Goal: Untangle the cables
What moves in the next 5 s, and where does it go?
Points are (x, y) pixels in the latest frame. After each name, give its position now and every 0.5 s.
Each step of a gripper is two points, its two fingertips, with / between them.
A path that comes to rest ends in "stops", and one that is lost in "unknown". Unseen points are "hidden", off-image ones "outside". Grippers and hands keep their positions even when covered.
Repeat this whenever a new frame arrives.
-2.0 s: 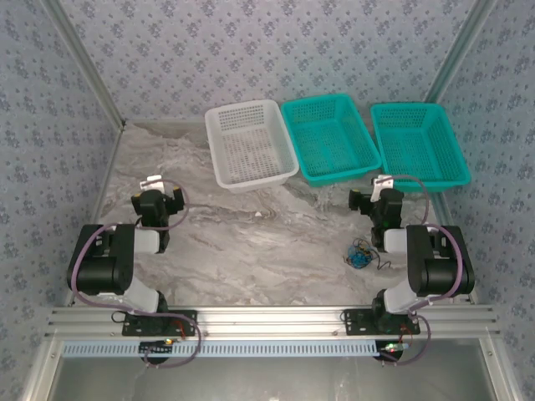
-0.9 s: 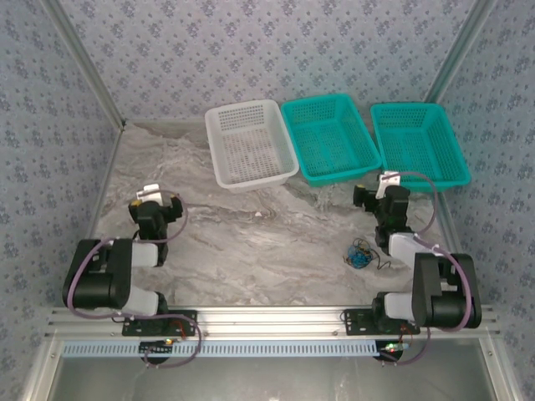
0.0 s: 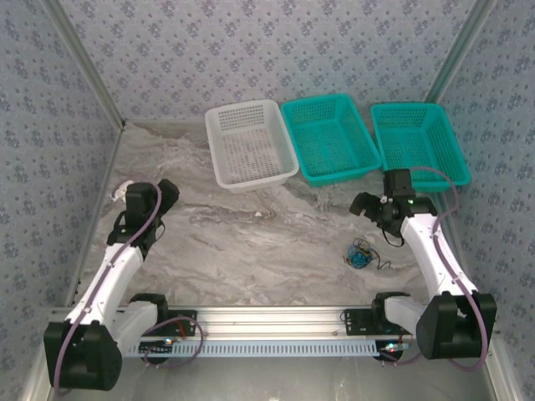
tangled cable bundle: (361, 255) (361, 255) (346, 243) (331, 232) (314, 222) (293, 214) (282, 211) (277, 211) (273, 212) stops
thin black cable: (364, 254) (364, 254) (347, 241) (330, 229) (312, 218) (291, 210) (280, 207) (276, 208) (272, 209) stops
robot's left gripper: (147, 209)/(167, 187) (178, 203)/(200, 184) (216, 192)/(241, 180) (252, 202)/(280, 201) (246, 200)/(271, 197) (243, 208)/(264, 202) (255, 207)/(266, 203) (254, 197)/(260, 197) stops
robot's right gripper: (357, 209)/(385, 224) (345, 241)/(373, 255) (351, 252)/(369, 261) (336, 237)/(342, 240) (307, 219)/(312, 221) (289, 214)/(291, 215) (279, 207)/(281, 208) (272, 208)/(274, 208) (271, 212)/(273, 213) stops

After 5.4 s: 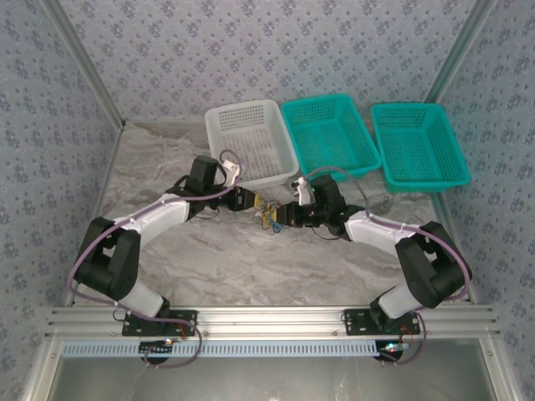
tangled cable bundle: (273, 216) (273, 216) (274, 216) (274, 215) (275, 212) (276, 211) (279, 212) (283, 213) (288, 217) (295, 226) (302, 233)
thin black cable: (272, 214) (273, 213) (274, 212) (274, 211) (273, 209) (273, 207) (275, 205) (277, 204) (275, 201) (266, 196) (255, 190)
robot's left gripper: (254, 199)/(258, 200) (257, 197)/(257, 197) (256, 201)/(256, 201) (262, 192)/(262, 192) (270, 193)/(270, 193) (267, 192)/(267, 192) (268, 192)/(268, 192) (273, 191)/(273, 191) (265, 182)/(265, 182) (230, 158)/(230, 158) (221, 155)/(221, 155)
robot's right gripper: (273, 217)/(275, 217) (273, 218)/(276, 218) (288, 221)/(295, 222) (293, 213)/(319, 216) (279, 200)/(301, 205) (269, 204)/(287, 201) (259, 201)/(274, 195) (272, 201)/(277, 199) (291, 211)/(297, 210) (305, 230)/(312, 229) (310, 233)/(318, 232)

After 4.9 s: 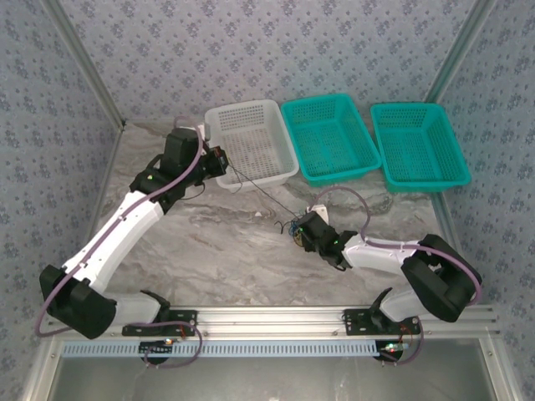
tangled cable bundle: (301, 233) (307, 235) (311, 231) (308, 225) (308, 225) (304, 223) (304, 221) (313, 229) stops
thin black cable: (258, 191) (243, 184) (235, 180) (239, 180) (248, 169) (253, 156) (244, 144) (255, 169) (280, 194) (286, 199) (286, 199)
robot's left gripper: (224, 157)/(224, 157) (190, 144)/(190, 144) (171, 143)/(171, 143) (180, 137)/(180, 137) (201, 111)/(201, 111) (208, 100)/(208, 100) (193, 85)/(193, 85) (172, 65)/(172, 65) (154, 35)/(162, 33) (267, 179)/(283, 201) (299, 207)/(313, 226)
robot's right gripper: (310, 233)/(317, 232) (320, 233)/(327, 234) (322, 230)/(332, 232) (313, 210)/(341, 216) (298, 208)/(322, 204) (289, 205)/(308, 200) (299, 204)/(310, 204) (307, 210)/(318, 210) (315, 223)/(330, 223) (310, 217)/(322, 217) (306, 218)/(324, 218)

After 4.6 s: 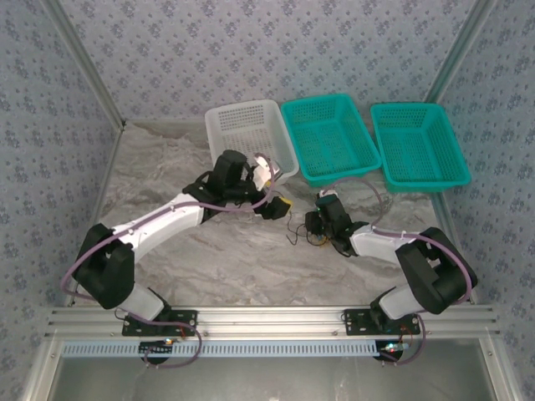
tangled cable bundle: (317, 231) (317, 231) (317, 230) (317, 230) (317, 230) (317, 230) (317, 231) (317, 231) (326, 229) (336, 227) (317, 229)
thin black cable: (286, 199) (286, 199) (286, 199) (288, 199) (296, 195) (299, 192) (296, 191) (293, 190) (267, 193) (241, 196) (242, 196)
robot's left gripper: (276, 183)/(291, 204) (295, 210)/(310, 228) (301, 212)/(316, 233) (307, 210)/(311, 217) (297, 203)/(297, 203) (286, 175)/(286, 175) (286, 178)/(286, 178) (281, 176)/(281, 176) (217, 188)/(218, 188) (192, 195)/(192, 195) (223, 187)/(223, 187)
robot's right gripper: (310, 217)/(322, 217) (308, 217)/(328, 217) (311, 205)/(335, 209) (313, 208)/(337, 212) (315, 216)/(339, 219) (300, 228)/(327, 224) (315, 213)/(333, 218) (319, 227)/(330, 229) (352, 226)/(352, 227) (378, 231)/(378, 232) (319, 215)/(343, 220)

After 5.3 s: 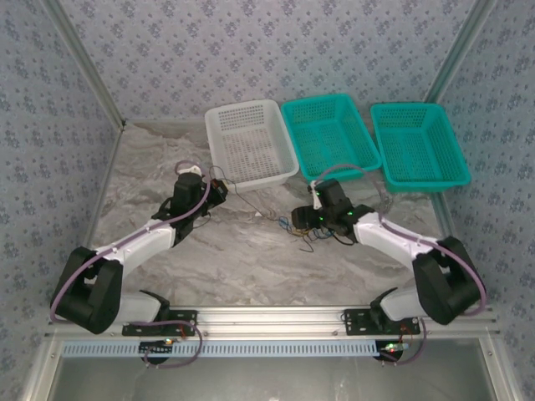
tangled cable bundle: (306, 230) (303, 230) (309, 229) (316, 229) (322, 228) (323, 228) (324, 228) (323, 228) (322, 228) (303, 230) (290, 230)
thin black cable: (243, 195) (242, 195) (219, 192) (196, 188) (184, 178) (221, 140) (251, 116) (255, 138) (259, 157) stops
robot's left gripper: (224, 185)/(224, 185) (223, 185)/(223, 185) (208, 180)/(208, 180) (161, 186)/(161, 186) (172, 153)/(172, 153) (220, 93)/(220, 93) (243, 77)/(243, 77) (237, 119)/(264, 119) (229, 141)/(257, 140) (220, 165)/(247, 159) (224, 177)/(249, 168)
robot's right gripper: (296, 216)/(317, 213) (274, 228)/(293, 219) (291, 230)/(295, 228) (312, 225)/(319, 223) (309, 202)/(338, 201) (328, 200)/(357, 206) (332, 202)/(361, 210) (342, 207)/(368, 219) (323, 219)/(347, 227) (298, 226)/(321, 232) (278, 222)/(302, 227)

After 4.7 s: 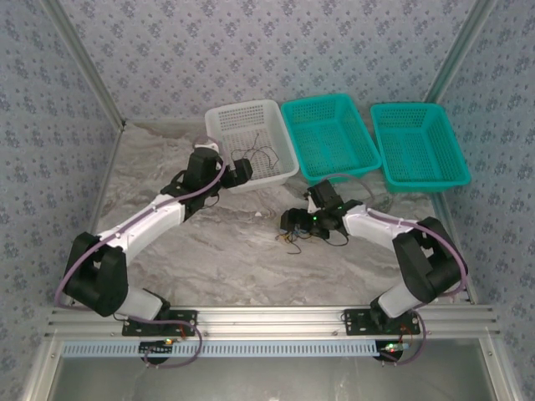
tangled cable bundle: (293, 231) (288, 229) (287, 227) (288, 226) (288, 226) (290, 225) (292, 225) (295, 225) (296, 222) (297, 220) (299, 219)
robot's left gripper: (221, 173)/(246, 166) (226, 186)/(251, 176) (226, 197)/(249, 184) (229, 199)/(252, 186) (239, 205)/(263, 194) (246, 205)/(271, 196) (260, 207)/(287, 206) (269, 211)/(296, 214) (281, 215)/(307, 219) (281, 220)/(300, 224) (272, 211)/(292, 219)
robot's right gripper: (284, 225)/(308, 231) (293, 217)/(313, 224) (307, 230)/(314, 234) (301, 226)/(307, 230) (303, 229)/(306, 231) (304, 230)/(305, 231) (306, 229)/(306, 230) (310, 222)/(310, 222) (312, 221)/(313, 221) (316, 202)/(316, 203) (312, 196)/(313, 195)

